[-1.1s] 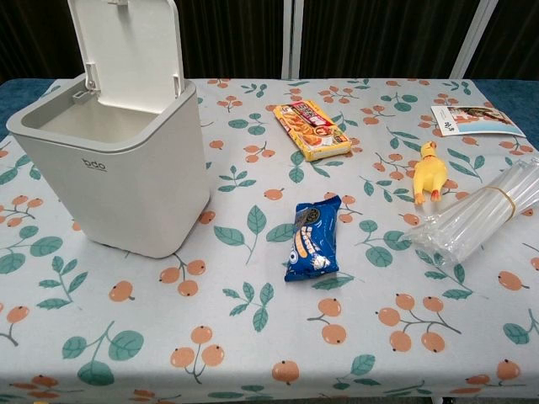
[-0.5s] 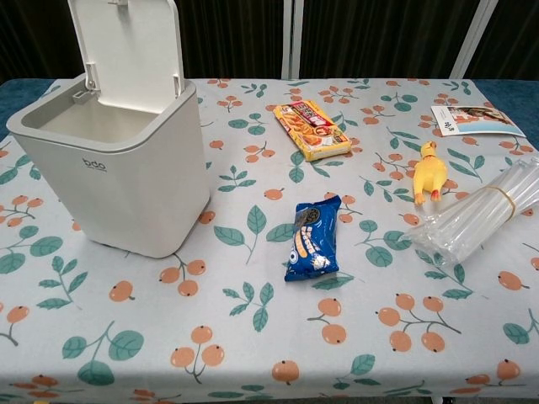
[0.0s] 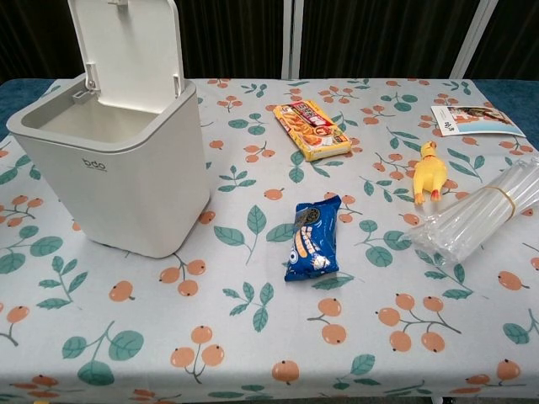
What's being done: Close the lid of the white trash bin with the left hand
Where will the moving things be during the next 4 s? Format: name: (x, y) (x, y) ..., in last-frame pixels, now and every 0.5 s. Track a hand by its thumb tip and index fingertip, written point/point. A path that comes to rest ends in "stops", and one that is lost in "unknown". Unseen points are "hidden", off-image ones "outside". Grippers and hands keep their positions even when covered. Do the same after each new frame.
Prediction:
white trash bin lid: (128, 49) (128, 49) (127, 49) (121, 49) (108, 57) (99, 87) (102, 103) (108, 107) (106, 106)
left hand: outside outside (66, 40)/(116, 5) (70, 68)/(120, 19) (37, 85)/(94, 38) (13, 131)/(79, 79) (12, 164)/(78, 108) (27, 183)/(90, 123) outside

